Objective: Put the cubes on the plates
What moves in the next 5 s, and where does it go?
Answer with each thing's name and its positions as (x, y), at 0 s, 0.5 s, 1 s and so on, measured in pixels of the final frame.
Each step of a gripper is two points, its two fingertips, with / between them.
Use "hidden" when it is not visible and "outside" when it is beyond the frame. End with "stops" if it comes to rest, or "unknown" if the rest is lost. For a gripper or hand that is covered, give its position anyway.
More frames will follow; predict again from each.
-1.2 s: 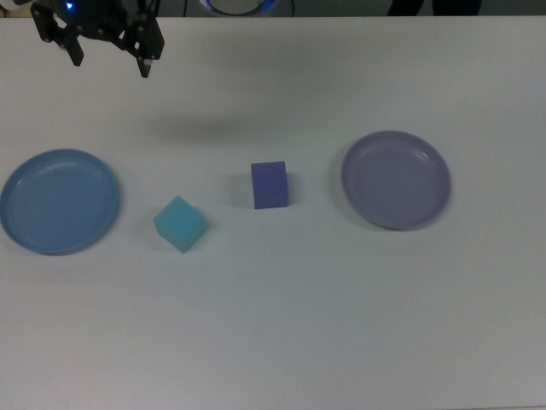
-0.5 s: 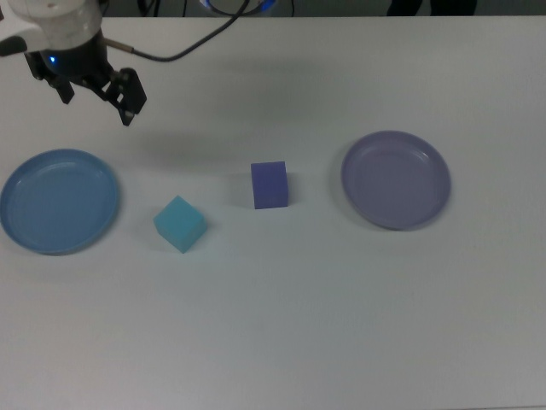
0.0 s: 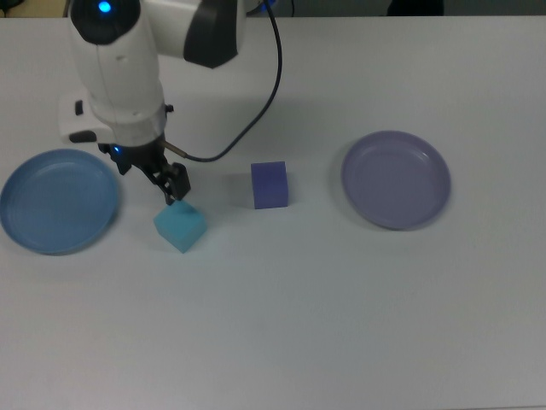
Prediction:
light blue cube: (180, 224) (181, 224) (182, 225) (182, 225) (182, 225) (165, 226) (113, 218) (48, 195) (41, 193) (46, 197) (46, 197)
gripper: (126, 172)/(169, 199) (149, 202)/(188, 231) (150, 203)/(190, 231) (152, 198)/(191, 228) (176, 199)/(214, 227) (166, 207)/(190, 226) (120, 199)/(140, 219) (37, 173)/(58, 192) (41, 165)/(76, 196) (126, 185)/(176, 204) (258, 176)/(309, 179)

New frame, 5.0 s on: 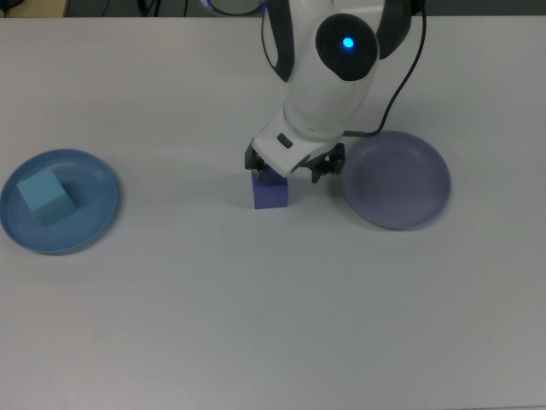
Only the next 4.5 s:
purple cube: (270, 185) (269, 183) (269, 177) (311, 162) (395, 150) (414, 163) (411, 170) stops
gripper: (258, 176)/(309, 179) (245, 180)/(292, 178) (248, 180)/(278, 179) (293, 154)/(327, 152) (374, 151)/(403, 144) (389, 159)/(426, 152) (364, 138)/(416, 138) (263, 74)/(322, 87) (166, 49)/(229, 63) (147, 53)/(208, 60)

